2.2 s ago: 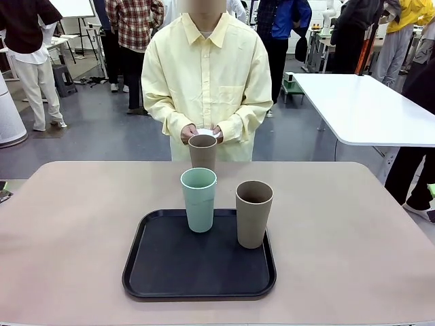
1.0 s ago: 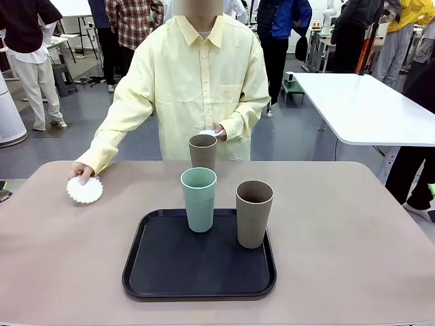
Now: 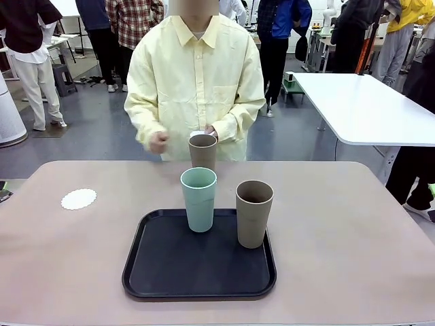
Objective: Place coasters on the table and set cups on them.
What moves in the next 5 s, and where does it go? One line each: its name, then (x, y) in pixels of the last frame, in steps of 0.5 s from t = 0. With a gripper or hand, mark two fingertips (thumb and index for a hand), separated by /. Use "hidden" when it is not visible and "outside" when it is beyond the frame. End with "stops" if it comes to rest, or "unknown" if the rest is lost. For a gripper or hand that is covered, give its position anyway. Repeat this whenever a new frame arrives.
white scalloped coaster: (203, 135) (194, 138) (191, 138) (196, 137) (201, 135) (202, 135) stops
hand on the left: (167, 138)/(165, 144) (188, 140)/(188, 143) (186, 139)/(186, 143) (189, 139)/(190, 142) (194, 135)/(194, 139) (196, 134)/(196, 138) stops
hand on the right: (207, 132)/(207, 137) (198, 134)/(198, 139) (196, 134)/(196, 139) (200, 134)/(201, 139) (205, 133)/(207, 138) (207, 133)/(209, 138) (208, 134)/(209, 138) (209, 134)/(209, 139) stops
robot's left gripper: outside/(5, 186) outside/(5, 186) outside/(6, 186) outside/(6, 186) (28, 158)/(30, 167) (82, 182)/(84, 171) (111, 197)/(113, 175) (112, 196)/(113, 175) (129, 186)/(137, 163) (128, 188)/(144, 170) (150, 202)/(157, 185)

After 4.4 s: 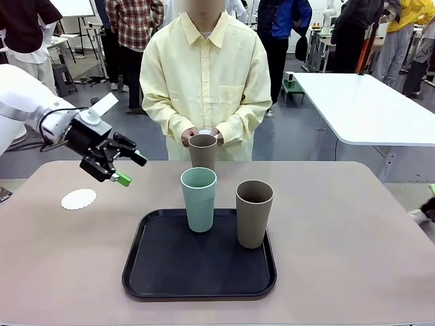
robot's left gripper: (130, 184)/(146, 165) (145, 202)/(154, 184) (152, 203)/(159, 184) (152, 204)/(159, 185) (162, 212)/(169, 192) (167, 218)/(176, 196) (177, 214)/(184, 193) (182, 215)/(190, 195) (186, 216)/(194, 197) (194, 218)/(202, 199) (204, 218)/(210, 204)

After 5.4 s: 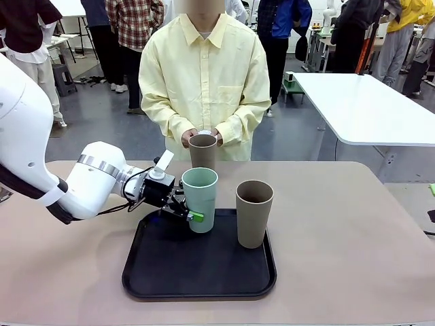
mint green cup: (200, 200) (197, 184) (192, 162) (186, 152) (137, 141) (68, 127) (38, 127) (32, 127) (35, 129) (49, 147) (59, 157)
robot's left gripper: (204, 219)/(211, 202) (202, 211)/(209, 195) (195, 176)/(203, 159) (194, 178)/(202, 161) (142, 157)/(149, 143) (80, 144)/(87, 132) (47, 143)/(51, 131) (46, 143)/(51, 132) (47, 144)/(51, 132) (62, 161)/(67, 148) (69, 174)/(75, 161)

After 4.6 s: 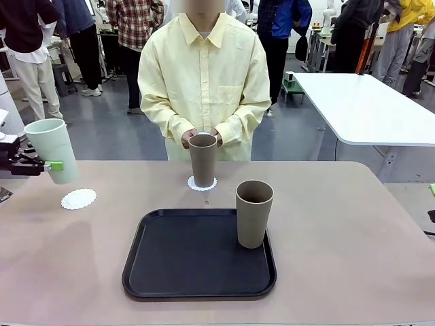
mint green cup: (53, 151) (60, 159) (67, 167) (69, 172) (70, 175) stops
robot's left gripper: (64, 165)/(69, 152) (71, 176)/(76, 162) (77, 184)/(83, 170) (77, 186)/(83, 173) (78, 190)/(84, 176) (74, 194)/(83, 178) (69, 197)/(78, 180) (57, 198)/(66, 180) (21, 189)/(30, 169) outside/(3, 151) outside/(3, 146)

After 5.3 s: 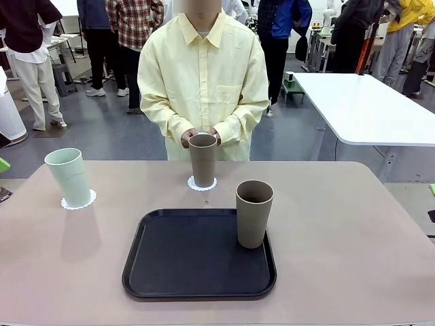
white scalloped coaster: (203, 137) (201, 137) (200, 137) (199, 137) (198, 137) (200, 137) (202, 137) (203, 137) (205, 137) (237, 147) (291, 174)
hand on the right: (209, 133)/(209, 139) (208, 133)/(209, 139) (208, 134)/(208, 139) (207, 134)/(207, 139) (205, 134)/(206, 139) (207, 134)/(208, 139) (209, 134)/(210, 139) (211, 135)/(212, 139) (213, 135)/(214, 140) (243, 144)/(240, 148) (293, 170)/(298, 168)
robot's left gripper: (6, 169)/(8, 145) (1, 169)/(4, 147) (2, 169)/(5, 146) (5, 176)/outside (3, 185)/outside outside outside outside outside stops

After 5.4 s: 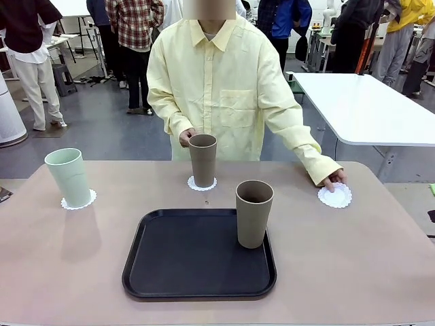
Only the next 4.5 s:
hand on the left: (194, 134)/(193, 139) (192, 136)/(191, 141) (191, 138)/(192, 143) (193, 139)/(195, 145) (194, 141)/(195, 147) (194, 142)/(196, 149) outside outside outside outside
hand on the right: (332, 191)/(344, 184) (298, 171)/(305, 169) (230, 138)/(227, 143) (198, 139)/(193, 144) outside outside outside outside outside outside
robot's right gripper: (430, 217)/(431, 192) (430, 217)/(431, 192) (430, 217)/(431, 192) (401, 181)/(391, 168) (348, 153)/(343, 165) (315, 173)/(314, 192) (317, 167)/(316, 185) (307, 144)/(309, 166) (294, 177)/(298, 199) (285, 190)/(291, 212)

